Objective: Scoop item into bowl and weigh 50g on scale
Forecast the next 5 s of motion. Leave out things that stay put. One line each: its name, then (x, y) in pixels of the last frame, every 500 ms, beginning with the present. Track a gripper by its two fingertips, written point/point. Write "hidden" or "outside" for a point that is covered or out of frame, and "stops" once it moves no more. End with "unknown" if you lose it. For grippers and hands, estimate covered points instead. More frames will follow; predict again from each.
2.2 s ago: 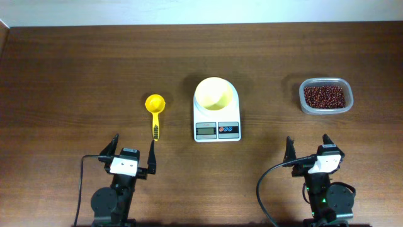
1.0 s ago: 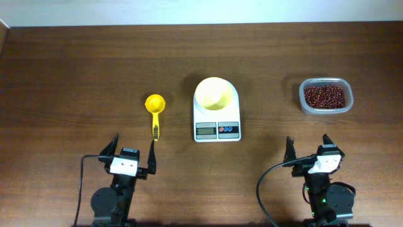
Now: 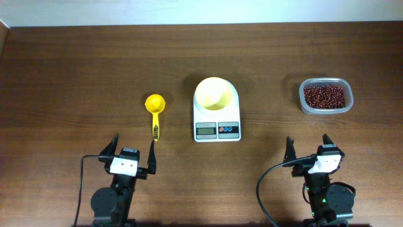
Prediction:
robot's left gripper: (118, 135)/(152, 141) (118, 135)/(152, 141) (118, 135)/(152, 141) (118, 135)/(152, 141) (112, 132)/(148, 139) (106, 99)/(142, 107) (122, 102)/(151, 104) (124, 94)/(153, 96) (133, 105)/(159, 107) (135, 104)/(160, 106) (135, 103)/(160, 104)

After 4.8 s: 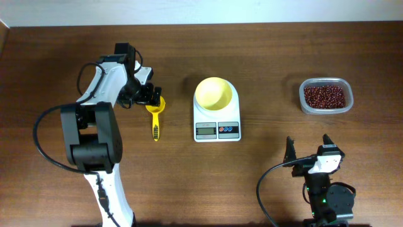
yellow measuring scoop: (156, 112) (156, 111) (156, 111) (153, 111) (149, 106) (152, 98) (150, 94) (157, 96) (162, 98) (163, 97) (166, 92)
robot's left gripper: (135, 103)/(160, 105) (134, 102)/(159, 104) (135, 105)/(158, 107) (146, 106)/(148, 106) (146, 108)/(146, 108) (146, 77)/(146, 77) (147, 89)/(147, 89) (138, 102)/(138, 102) (144, 102)/(144, 102) (145, 101)/(145, 101) (146, 97)/(146, 97)
robot's right gripper: (290, 137)/(323, 136) (290, 137)/(323, 136) (290, 137)/(323, 136) (290, 137)/(323, 136) (290, 137)/(323, 136) (290, 137)/(323, 136) (290, 137)/(323, 136) (290, 137)/(323, 136) (289, 137)/(322, 135) (290, 135)/(324, 132) (240, 123)/(243, 112)

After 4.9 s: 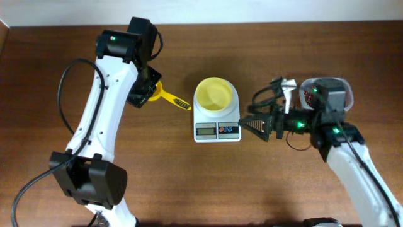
yellow measuring scoop: (163, 95) (180, 84) (213, 88) (227, 95) (227, 95) (228, 96) (234, 98) (264, 111) (325, 118) (337, 115) (338, 113)
robot's left gripper: (145, 99)/(145, 99) (164, 93)/(164, 93) (197, 98)/(197, 98) (210, 106)/(211, 105) (211, 106)/(211, 105) (204, 121)/(218, 90) (177, 106)/(196, 77) (162, 106)/(183, 78) (159, 108)/(183, 81) (154, 98)/(189, 91) (176, 94)/(212, 96)
robot's right gripper: (241, 121)/(249, 108) (241, 97)/(245, 102) (231, 93)/(236, 102) (233, 95)/(235, 98) (234, 96)/(234, 97) (234, 96)/(234, 96) (236, 97)/(236, 97) (265, 111)/(265, 111) (323, 121)/(323, 121) (337, 116)/(337, 116) (340, 113)/(340, 113)

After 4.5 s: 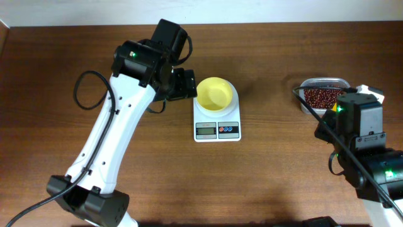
robot's left gripper: (154, 98)/(189, 91) (176, 94)/(212, 96) (190, 92)/(199, 93) (213, 113)/(213, 113) (220, 118)/(220, 118) (217, 121)/(217, 121) (223, 129)/(223, 129) (218, 130)/(218, 130) (220, 130)/(220, 130) (220, 128)/(220, 128) (221, 127)/(221, 127)

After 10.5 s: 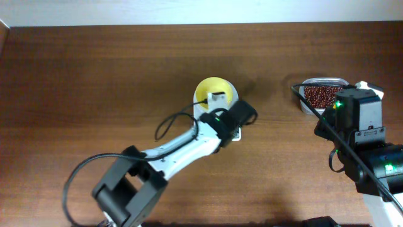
yellow measuring scoop: (339, 113) hidden hidden hidden hidden hidden hidden hidden (344, 89) (339, 94) (335, 98)
robot's left gripper: (216, 123)/(216, 123) (208, 115)/(208, 115) (181, 109)/(205, 130) (183, 125)/(206, 149) (183, 120)/(207, 145) (185, 119)/(210, 142) (185, 117)/(212, 138) stops
robot's right gripper: (337, 114)/(337, 114) (333, 113)/(333, 113) (335, 115)/(335, 116) (335, 115)/(335, 115) (335, 115)/(335, 115) (335, 115)/(335, 115) (335, 115)/(335, 115) (355, 95)/(355, 95) (338, 93)/(338, 93) (333, 97)/(333, 97) (335, 99)/(335, 99)

